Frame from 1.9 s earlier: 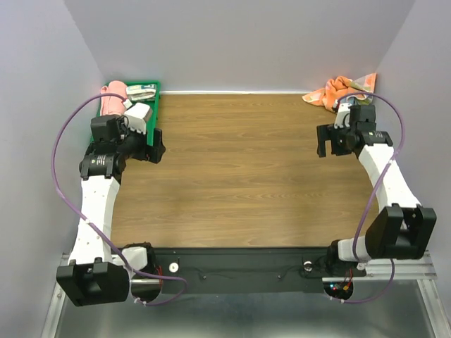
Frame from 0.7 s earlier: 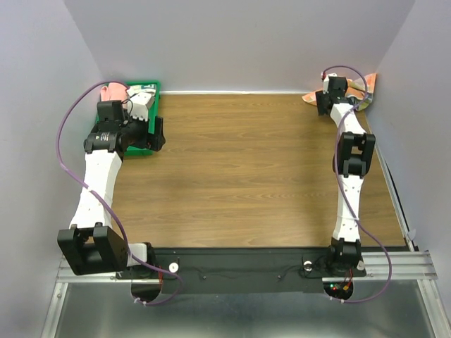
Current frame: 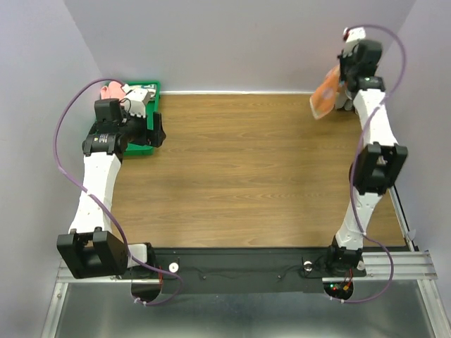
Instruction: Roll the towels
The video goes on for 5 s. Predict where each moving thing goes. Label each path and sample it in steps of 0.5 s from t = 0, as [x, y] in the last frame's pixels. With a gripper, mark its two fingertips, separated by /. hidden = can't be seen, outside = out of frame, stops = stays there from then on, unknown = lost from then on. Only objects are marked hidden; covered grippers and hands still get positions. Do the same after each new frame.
orange polka-dot towel: [331, 89] [311, 94] [242, 149] [242, 187] [246, 187] [246, 187] [246, 185] [247, 183] [242, 182] stops
robot's left gripper: [143, 130]/[166, 135] [146, 121]/[168, 127] [149, 121]/[170, 127] [151, 126]/[172, 131] [181, 157]/[191, 162] [194, 171]/[202, 175] [201, 169]/[205, 171] [203, 170]/[203, 171] [195, 164]/[195, 164] stops
robot's right gripper: [348, 66]/[348, 66] [327, 65]/[327, 65] [259, 122]/[259, 122] [273, 166]/[273, 166] [294, 155]/[306, 157] [297, 204]/[308, 202] [290, 209]/[298, 209] [295, 192]/[295, 192] [312, 162]/[312, 162] [293, 189]/[302, 187] [282, 200]/[290, 199]

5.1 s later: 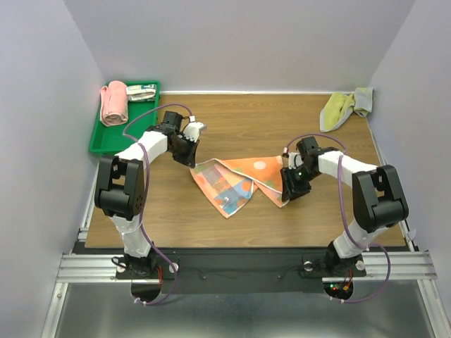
orange polka-dot towel: [240, 182] [240, 163] [248, 147] [249, 174] [246, 178] stops
robot's left gripper: [195, 166]/[195, 166] [194, 155]/[194, 155] [185, 127]/[185, 127] [179, 145]/[179, 145] [178, 140]/[186, 146] [178, 154]/[180, 156] [184, 191]/[184, 192] [177, 198]/[178, 200] [172, 121]/[191, 137] [181, 124]/[193, 132] [182, 142]/[189, 147]
robot's right gripper: [281, 199]/[288, 199] [295, 171]/[295, 171] [322, 131]/[322, 131] [327, 143]/[327, 143] [297, 143]/[309, 127] [302, 173]/[309, 166] [301, 196]/[306, 192] [301, 202]/[309, 195] [302, 119]/[318, 111] [296, 132]/[313, 124] [302, 152]/[310, 148]

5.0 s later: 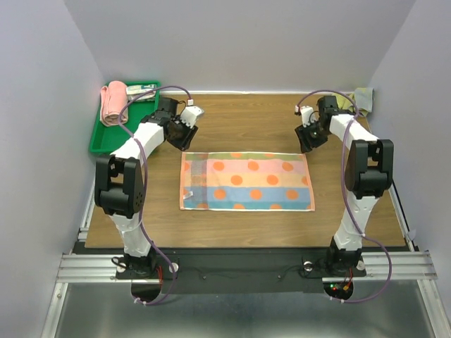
orange polka-dot towel: [246, 182] [247, 181] [247, 181] [246, 181] [245, 180] [245, 175] [246, 184] [246, 189] stops
robot's left gripper: [182, 142]/[189, 147] [178, 146]/[185, 151] [181, 148]/[188, 153] [186, 152]/[189, 153] [184, 150]/[184, 150] [180, 144]/[180, 144] [176, 176]/[176, 176] [181, 194]/[181, 194] [180, 192]/[180, 192] [179, 190]/[179, 190] [178, 190]/[182, 198]
robot's right gripper: [302, 152]/[310, 147] [303, 155]/[307, 153] [302, 156]/[302, 156] [301, 156]/[301, 156] [304, 153]/[304, 153] [309, 146]/[309, 146] [312, 171]/[312, 171] [311, 185]/[311, 185] [312, 187]/[312, 187] [314, 188]/[314, 188] [310, 200]/[316, 191]

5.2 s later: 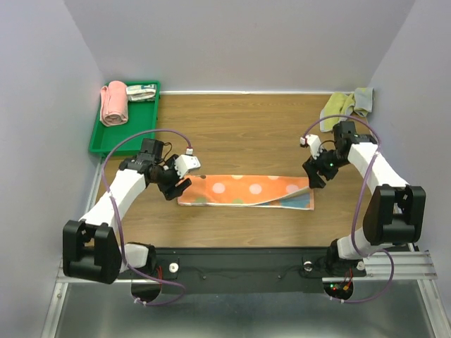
orange polka-dot towel: [246, 191] [246, 191] [246, 191] [245, 180] [240, 173] [238, 176] [237, 179] [234, 175] [232, 168] stops
robot's left gripper: [175, 180]/[182, 195] [181, 181]/[187, 190] [185, 180]/[191, 187] [187, 173]/[191, 178] [201, 121]/[209, 128] [218, 145]/[220, 147] [225, 145]/[226, 146] [223, 136]/[231, 142] [196, 124]/[206, 134] [211, 195]/[213, 208] [225, 224]/[223, 234]
robot's right gripper: [310, 187]/[319, 176] [306, 184]/[315, 172] [302, 192]/[308, 185] [299, 205]/[308, 191] [267, 215]/[272, 199] [268, 201]/[270, 197] [257, 210]/[259, 207] [236, 211]/[242, 204] [243, 217]/[245, 215] [240, 221]/[244, 220] [236, 199]/[239, 198]

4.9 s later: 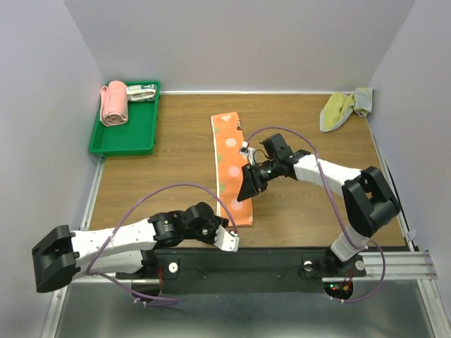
orange polka-dot towel: [233, 170] [233, 170] [233, 175] [234, 177] [234, 174] [233, 167] [232, 162] stops
robot's left gripper: [222, 221]/[220, 232] [234, 222]/[233, 228] [236, 226]/[236, 226] [230, 236]/[230, 236] [235, 225]/[235, 225] [236, 191]/[236, 191] [234, 176]/[234, 176] [234, 174]/[234, 174] [232, 169]/[232, 174] [224, 153]/[227, 165] [224, 193]/[222, 209]
robot's right gripper: [237, 200]/[240, 198] [237, 208]/[240, 207] [239, 214]/[242, 213] [239, 209]/[245, 206] [241, 196]/[250, 192] [252, 171]/[263, 169] [255, 169]/[266, 167] [255, 170]/[266, 168] [255, 170]/[265, 168] [251, 167]/[258, 167] [229, 186]/[235, 187]

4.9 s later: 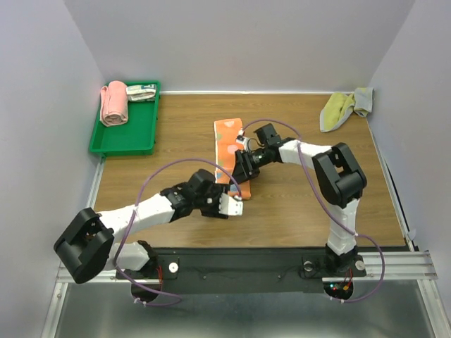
orange polka-dot towel: [231, 160] [231, 162] [234, 169] [234, 173] [234, 177] stops
robot's left gripper: [221, 190]/[220, 207] [228, 192]/[227, 202] [229, 208]/[229, 208] [231, 216]/[231, 216] [232, 205]/[232, 205] [232, 195]/[232, 195] [232, 192]/[232, 192] [232, 190]/[232, 192] [226, 182]/[224, 197] [231, 198]/[227, 210] [237, 205]/[237, 207]
robot's right gripper: [230, 183]/[235, 183] [230, 188]/[235, 188] [234, 196]/[239, 197] [231, 181]/[237, 181] [233, 189]/[237, 189] [233, 190]/[237, 191] [234, 191]/[240, 190] [240, 194]/[242, 193] [239, 195]/[241, 194] [238, 195]/[239, 194] [239, 192]/[244, 190]

